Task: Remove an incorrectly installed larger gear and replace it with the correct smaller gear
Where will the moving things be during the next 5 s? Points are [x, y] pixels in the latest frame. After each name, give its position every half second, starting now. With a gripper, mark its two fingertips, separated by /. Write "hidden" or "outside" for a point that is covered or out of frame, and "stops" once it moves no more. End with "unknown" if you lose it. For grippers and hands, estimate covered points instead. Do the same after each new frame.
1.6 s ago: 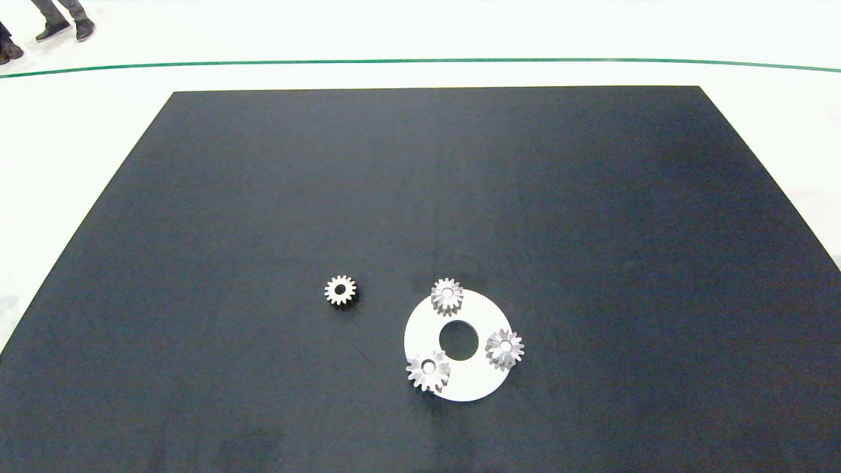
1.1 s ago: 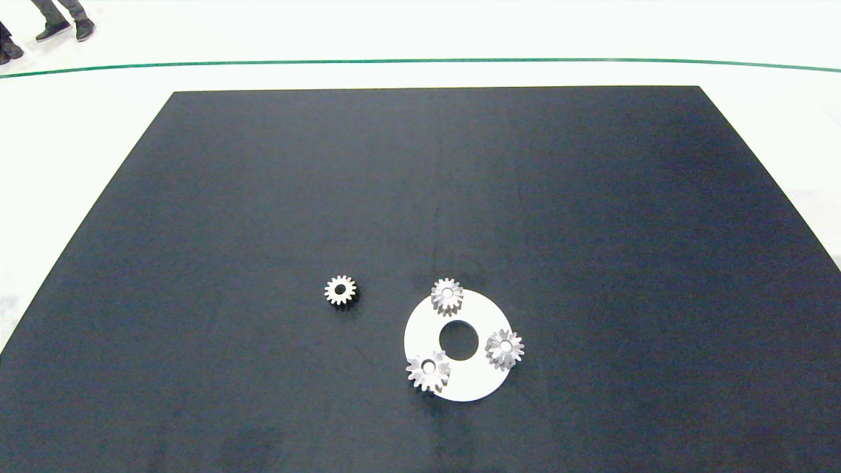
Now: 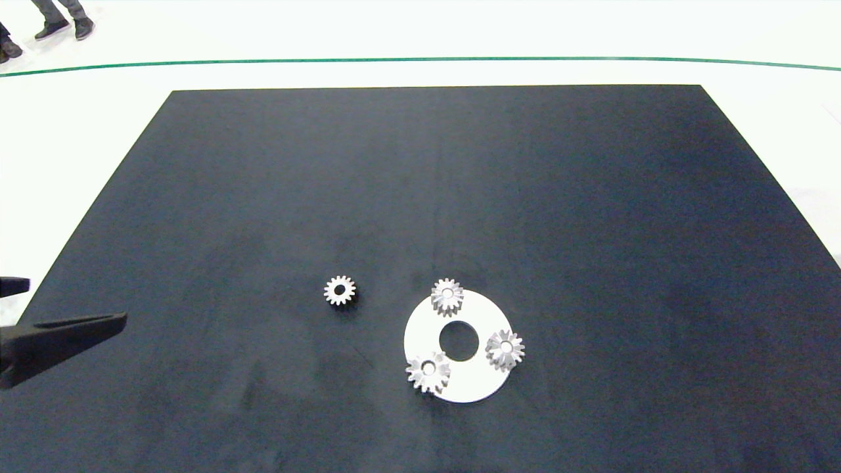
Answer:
large silver gear: [428, 372] [428, 372] [428, 372] hidden hidden hidden hidden hidden hidden [435, 353] hidden
robot's left gripper: [20, 288]/[119, 325] [28, 243]/[138, 258] outside/[34, 236] outside/[15, 230] outside/[6, 228] outside outside outside stops
robot's right gripper: outside [682, 265]/[752, 216] [478, 319]/[536, 247] [418, 381]/[471, 300] [400, 406]/[447, 326] [403, 405]/[442, 338] [412, 393]/[444, 341] [417, 387]/[442, 346] [424, 383]/[441, 354] [428, 371]/[439, 353] [461, 373]/[466, 365]

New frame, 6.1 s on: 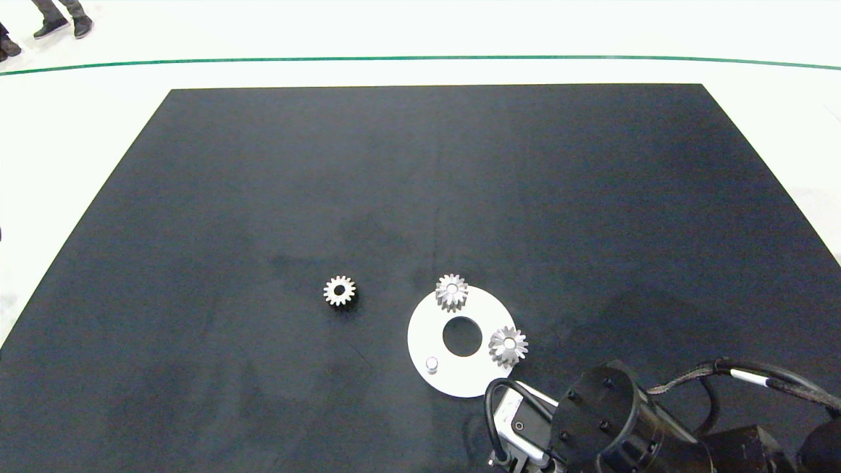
robot's left gripper: outside outside [62, 240]/[162, 265] [284, 256]/[351, 300] [315, 268]/[371, 314] [322, 275]/[369, 318] [322, 276]/[359, 311] [326, 281]/[356, 309] [334, 288]/[356, 308] [338, 292]/[353, 305] [324, 302]/[332, 309]
robot's right gripper: outside/[560, 416] outside/[572, 394] [690, 386]/[749, 291] outside outside stops

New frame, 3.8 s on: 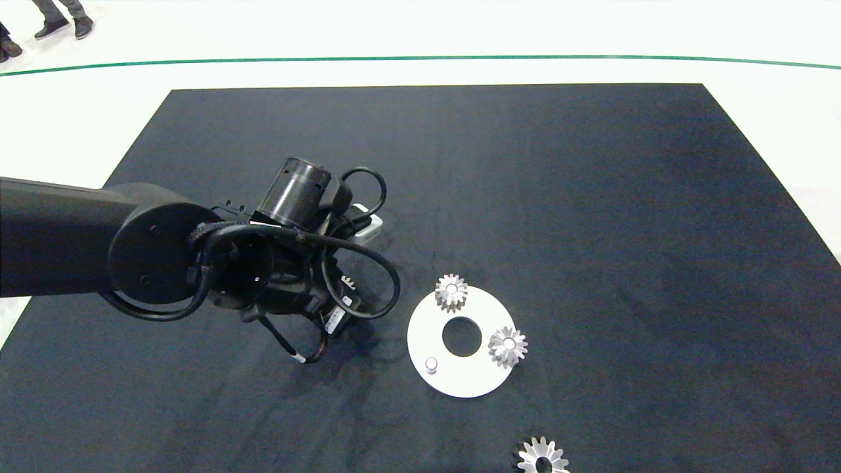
robot's left gripper: [331, 285]/[356, 309] [337, 291]/[354, 307] [333, 298]/[344, 307] [334, 346]/[338, 351] [373, 354]/[373, 354] [416, 362]/[416, 362] [426, 361]/[426, 361] [420, 359]/[420, 359] [421, 363]/[421, 363] [427, 369]/[427, 369] [425, 357]/[425, 357]

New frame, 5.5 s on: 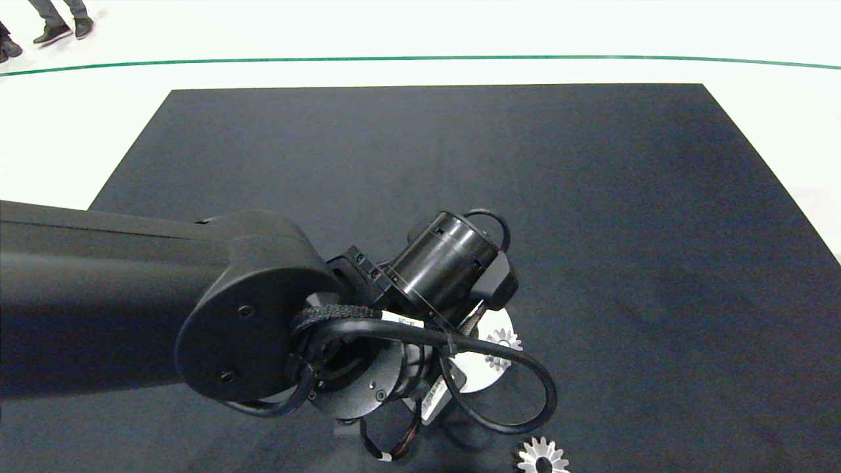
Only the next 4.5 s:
robot's left gripper: [421, 355]/[421, 355] [420, 351]/[420, 351] [416, 349]/[416, 349] [411, 350]/[411, 350] [410, 353]/[410, 353] [411, 355]/[411, 355] [408, 360]/[408, 360] [415, 362]/[415, 362] [421, 358]/[421, 358] [394, 326]/[453, 391]

